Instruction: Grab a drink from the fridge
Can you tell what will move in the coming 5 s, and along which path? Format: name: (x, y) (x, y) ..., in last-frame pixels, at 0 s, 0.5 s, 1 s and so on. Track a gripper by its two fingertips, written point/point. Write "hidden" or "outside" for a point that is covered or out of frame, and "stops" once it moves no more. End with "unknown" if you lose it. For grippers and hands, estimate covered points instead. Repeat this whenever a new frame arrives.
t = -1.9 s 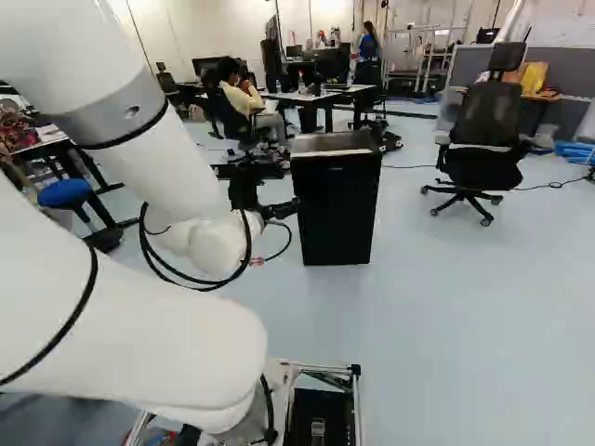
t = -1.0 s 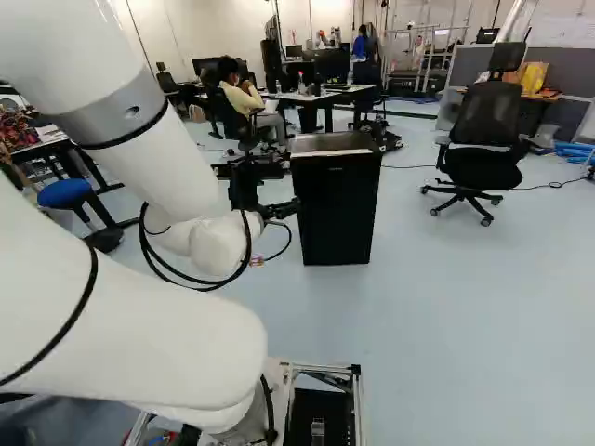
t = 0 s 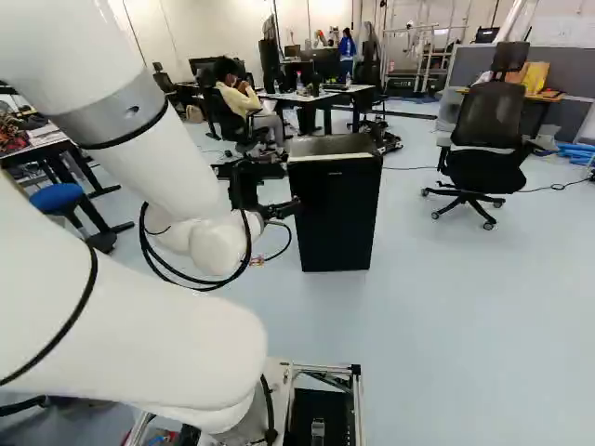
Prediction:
black mini fridge door: (336, 215) (336, 219) (337, 223) (339, 227) (340, 230) (341, 233) stops
black gripper with orange fingertips: (299, 201)/(249, 196) (299, 201)/(249, 196) (299, 201)/(249, 196) (299, 201)/(249, 196) (299, 201)/(249, 196) (299, 201)/(249, 196) (299, 201)/(249, 196) (297, 199)/(248, 194) (294, 197)/(245, 191) (288, 195)/(242, 189) (285, 199)/(242, 191)

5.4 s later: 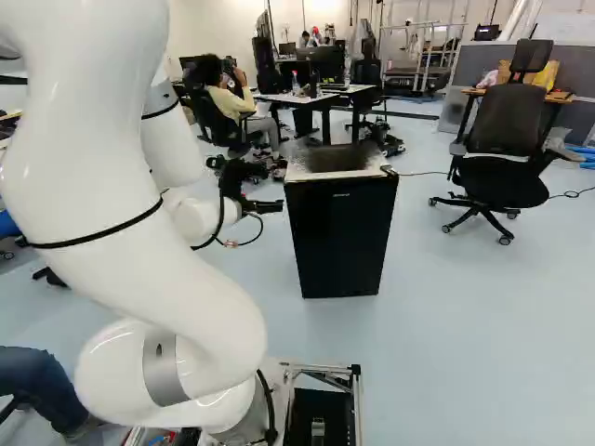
black gripper with orange fingertips: (283, 203)/(243, 193) (283, 206)/(249, 196) (286, 209)/(255, 196) (290, 208)/(263, 196) (296, 208)/(271, 195) (297, 205)/(275, 190) (299, 203)/(278, 187) (302, 203)/(282, 185) (305, 203)/(285, 186) (308, 205)/(287, 187) (311, 206)/(289, 189)

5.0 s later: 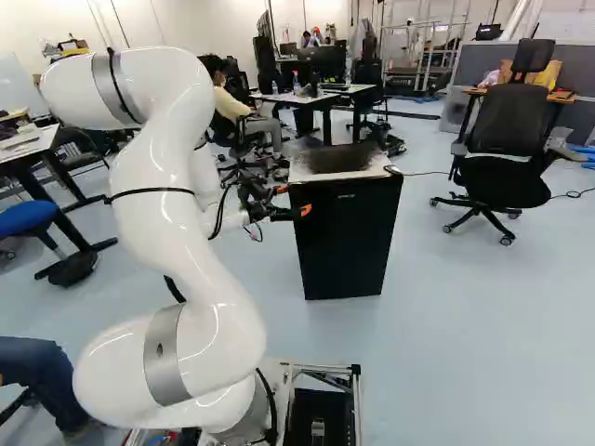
black mini fridge door: (345, 237) (345, 239) (345, 241) (345, 241) (345, 240) (345, 240) (345, 239) (346, 242) (347, 246) (352, 251) (357, 257)
black gripper with orange fingertips: (311, 206)/(289, 189) (311, 210)/(289, 194) (310, 214)/(289, 198) (309, 214)/(288, 198) (309, 212)/(288, 196) (310, 210)/(289, 193) (311, 207)/(289, 190) (316, 214)/(293, 196) (321, 222)/(298, 201) (330, 233)/(309, 211) (341, 247)/(323, 221)

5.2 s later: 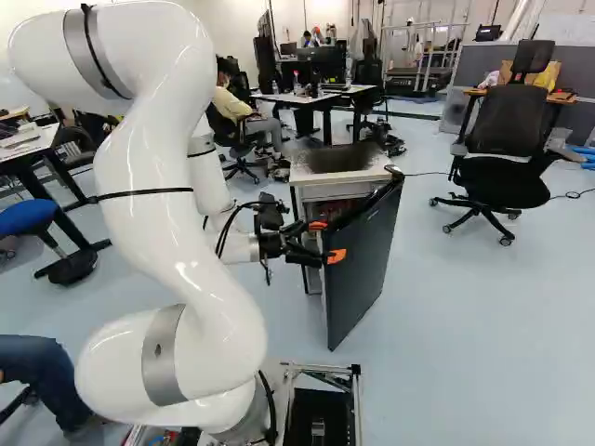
black mini fridge door: (360, 259) (368, 264) (377, 269) (388, 272) (403, 273) (418, 273) (431, 272) (435, 271) stops
black gripper with orange fingertips: (346, 252)/(328, 225) (363, 262)/(351, 230) (381, 272)/(374, 236) (398, 278)/(397, 238) (415, 280)/(419, 238) (433, 280)/(443, 237) (454, 280)/(468, 238) (460, 288)/(474, 244) (460, 286)/(462, 241) (452, 269)/(435, 228) (437, 253)/(410, 218)

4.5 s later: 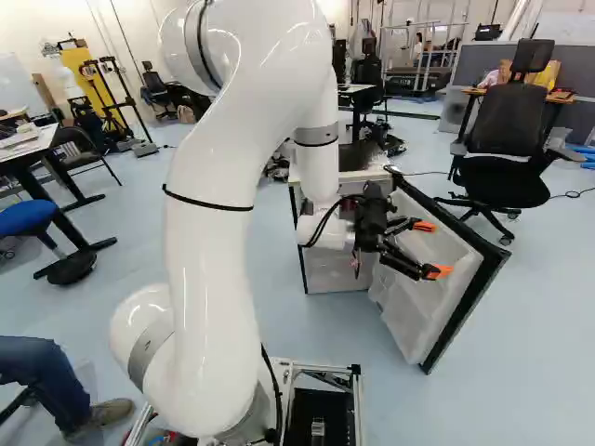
black gripper with orange fingertips: (452, 269)/(435, 228) (437, 253)/(410, 218) (424, 236)/(392, 210) (412, 220)/(374, 201) (401, 212)/(358, 198) (390, 206)/(345, 198) (372, 212)/(329, 207) (362, 220)/(320, 216) (359, 226)/(317, 223) (357, 231)/(317, 227) (356, 234)/(317, 230)

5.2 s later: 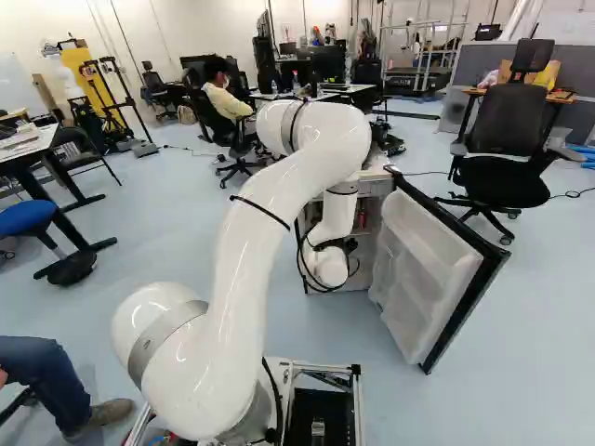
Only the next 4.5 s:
black gripper with orange fingertips: (356, 235)/(317, 231) (357, 236)/(319, 232) (359, 235)/(322, 232) (361, 233)/(325, 230) (364, 230)/(329, 226) (367, 227)/(332, 224) (368, 225)/(335, 222) (369, 224)/(337, 220) (366, 222)/(343, 219) (363, 218)/(348, 216)

